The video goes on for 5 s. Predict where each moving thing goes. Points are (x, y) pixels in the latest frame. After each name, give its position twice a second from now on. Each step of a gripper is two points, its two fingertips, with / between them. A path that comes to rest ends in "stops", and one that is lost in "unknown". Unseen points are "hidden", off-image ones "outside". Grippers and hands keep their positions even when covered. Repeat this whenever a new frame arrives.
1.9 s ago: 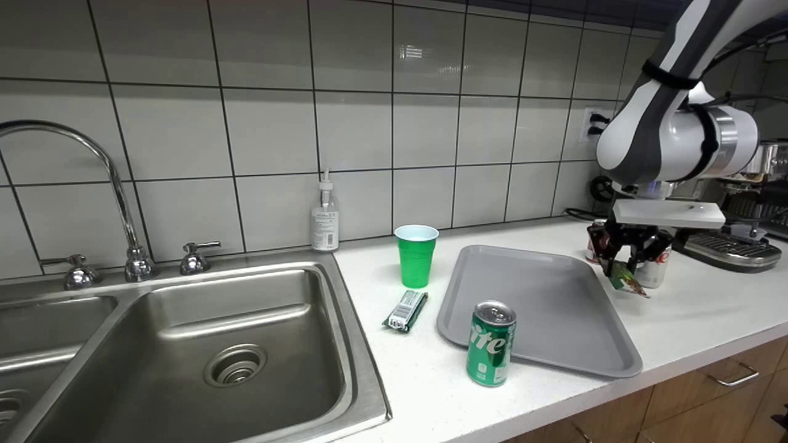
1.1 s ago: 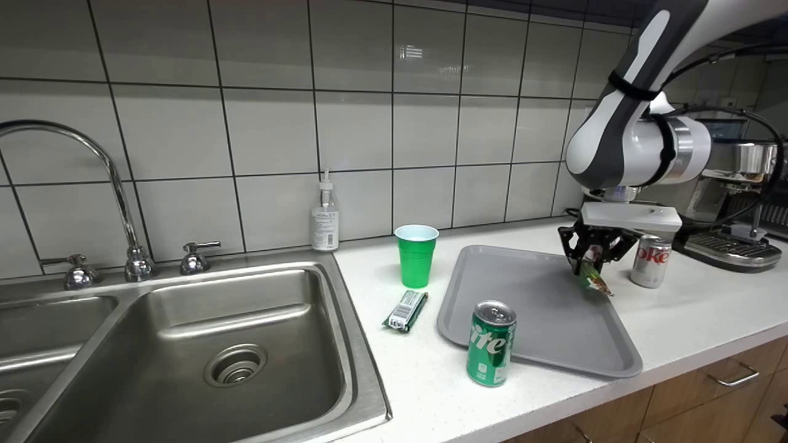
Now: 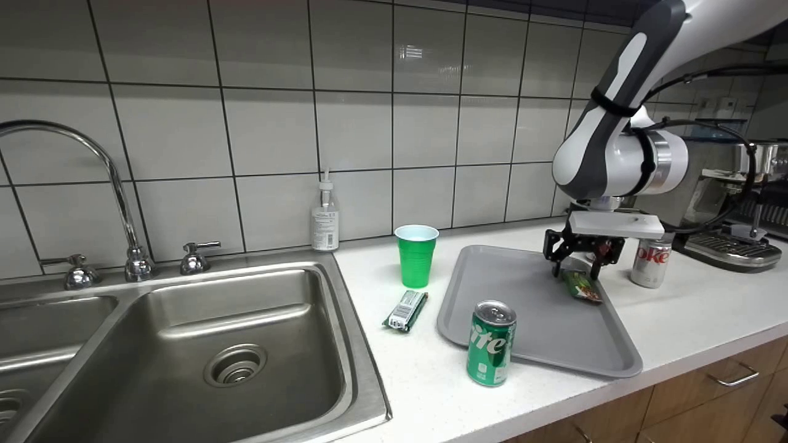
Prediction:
gripper: (591, 277)/(557, 276) (587, 266)/(546, 265) (567, 256)/(528, 256) (543, 249)/(507, 250) (517, 237)/(483, 239) (494, 229)/(462, 231) (474, 223)/(442, 226) (459, 227)/(428, 230) (450, 231)/(419, 235) (447, 232)/(418, 235) (437, 239)/(425, 241)

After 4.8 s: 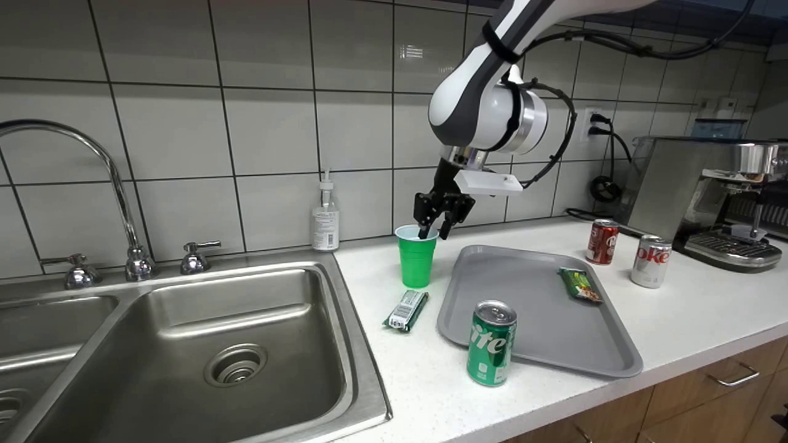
green plastic cup: (416, 255) (416, 252) (415, 250) (424, 243) (439, 234) (458, 231) (483, 236) (508, 241) (520, 246) (523, 252) (523, 252)
gripper: (441, 237)/(422, 239) (432, 240)/(430, 240) (431, 237)/(429, 237) (431, 225)/(430, 225) (448, 216)/(446, 216) (477, 215)/(475, 215) (504, 220)/(502, 220) (528, 226)/(526, 226) (536, 231)/(535, 231) (546, 231)/(528, 232) (554, 224)/(521, 226)

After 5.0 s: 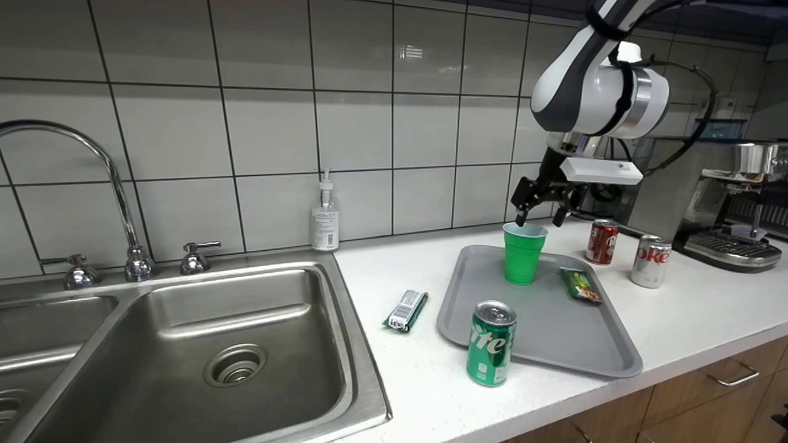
gripper: (554, 224)/(521, 226) (547, 217)/(513, 218) (530, 217)/(497, 219) (514, 218)/(479, 221) (504, 221)/(468, 225) (505, 227)/(468, 234) (505, 236)/(466, 246) (499, 243)/(455, 255) (502, 265)/(453, 279) (517, 286)/(465, 301) (531, 305)/(476, 320)

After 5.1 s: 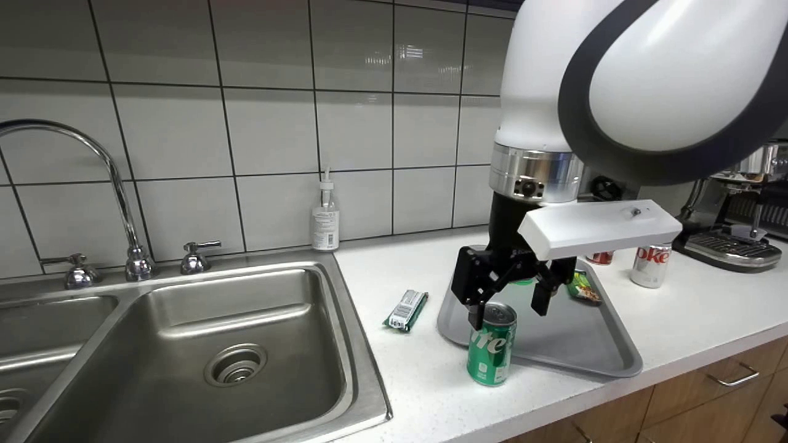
green Sprite can: (491, 343) (491, 343) (491, 343) (489, 342) (482, 337) (475, 333) (471, 318) (484, 294) (509, 284) (534, 281) (554, 283)
gripper: (533, 309)/(477, 324) (537, 322)/(480, 339) (528, 320)/(473, 336) (519, 319)/(466, 333) (505, 325)/(469, 335) (494, 321)/(459, 331) (487, 302)/(451, 310) (499, 278)/(465, 284) (526, 269)/(494, 274) (550, 268)/(519, 271) (571, 271)/(540, 274)

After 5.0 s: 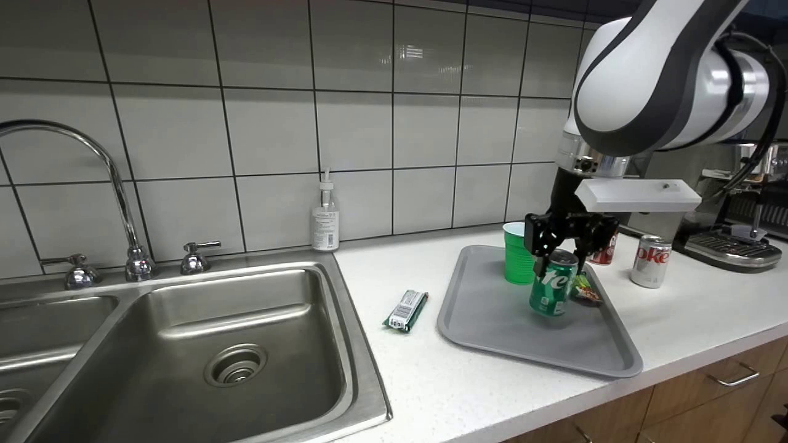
green Sprite can: (554, 283) (569, 290) (576, 299) stops
gripper: (571, 271)/(540, 274) (585, 277)/(555, 281) (593, 286)/(563, 289) (598, 286)/(564, 291) (603, 277)/(558, 283) (592, 258)/(547, 264) (569, 256)/(524, 262) (542, 259)/(493, 265) (519, 260)/(467, 266) (501, 268)/(448, 273) (471, 280)/(418, 284)

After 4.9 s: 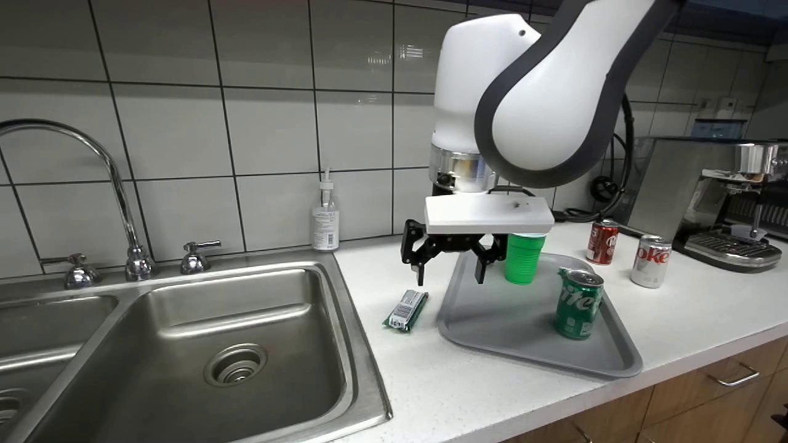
gripper: (475, 278)/(422, 282) (453, 286)/(402, 289) (437, 291)/(388, 294) (429, 303)/(380, 303) (427, 309)/(378, 308) (424, 312)/(376, 309) (423, 313)/(376, 309) (410, 318)/(388, 316) (405, 318)/(384, 316) (395, 311)/(373, 309) (394, 304)/(372, 302)

